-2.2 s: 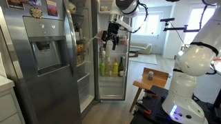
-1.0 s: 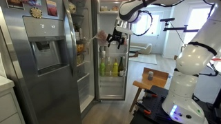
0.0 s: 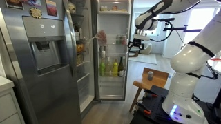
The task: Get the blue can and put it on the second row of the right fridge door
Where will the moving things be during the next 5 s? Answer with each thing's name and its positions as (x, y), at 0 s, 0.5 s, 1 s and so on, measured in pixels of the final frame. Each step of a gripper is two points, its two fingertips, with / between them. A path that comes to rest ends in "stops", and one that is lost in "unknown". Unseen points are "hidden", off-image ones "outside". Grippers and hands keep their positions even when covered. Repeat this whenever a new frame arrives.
gripper: (138, 54)/(129, 52) (144, 57)/(135, 55) (147, 60)/(139, 59) (152, 63)/(144, 62) (153, 64)/(145, 63) (153, 64)/(145, 63) (150, 66)/(143, 64) (151, 68)/(144, 66) (154, 69)/(147, 68) (158, 70)/(151, 70) (160, 71)/(153, 70)

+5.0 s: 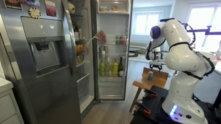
blue can: (151, 76) (151, 76) (151, 76) (151, 76) (151, 76) (151, 76) (150, 76) (150, 75) (150, 75) (151, 72) (150, 71)
gripper: (160, 71)/(153, 70) (158, 72)/(151, 70) (155, 72)/(149, 71) (154, 72)/(148, 71) (154, 74)/(147, 72) (154, 74)/(148, 73) (153, 74)/(148, 73) (153, 74)/(148, 73) (154, 74)/(149, 73) (154, 71)/(149, 71) (154, 69)/(148, 69)

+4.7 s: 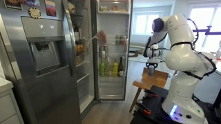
blue can: (151, 71) (150, 70) (150, 71) (145, 70) (141, 68) (131, 62) (126, 56) (124, 49) (122, 42) (120, 38) (118, 36)
gripper: (154, 70)/(149, 69) (153, 69)/(147, 68) (153, 69)/(147, 69) (153, 69)/(147, 69) (144, 66)/(139, 66) (134, 60)/(129, 60) (129, 54)/(124, 54) (127, 46)/(123, 47) (125, 40)/(121, 40) (123, 35)/(118, 36) (120, 32)/(116, 33)

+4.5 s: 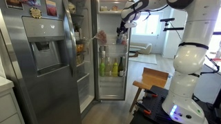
blue can: (119, 38) (118, 36) (116, 34) (115, 32) (115, 32) (114, 34) (113, 36) (114, 38) (115, 39) stops
gripper: (123, 35)/(118, 36) (120, 32)/(116, 33) (119, 30)/(114, 32) (118, 29)/(113, 30) (118, 30)/(114, 30) (117, 31)/(113, 32) (115, 35)/(111, 36) (116, 37)/(112, 37) (117, 37)/(113, 37) (117, 36)/(112, 37) (112, 34)/(107, 34)

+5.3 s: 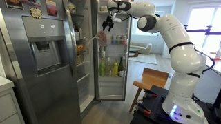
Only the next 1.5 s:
gripper: (109, 31)/(103, 31) (106, 28)/(102, 27) (105, 25)/(103, 23) (106, 25)/(104, 23)

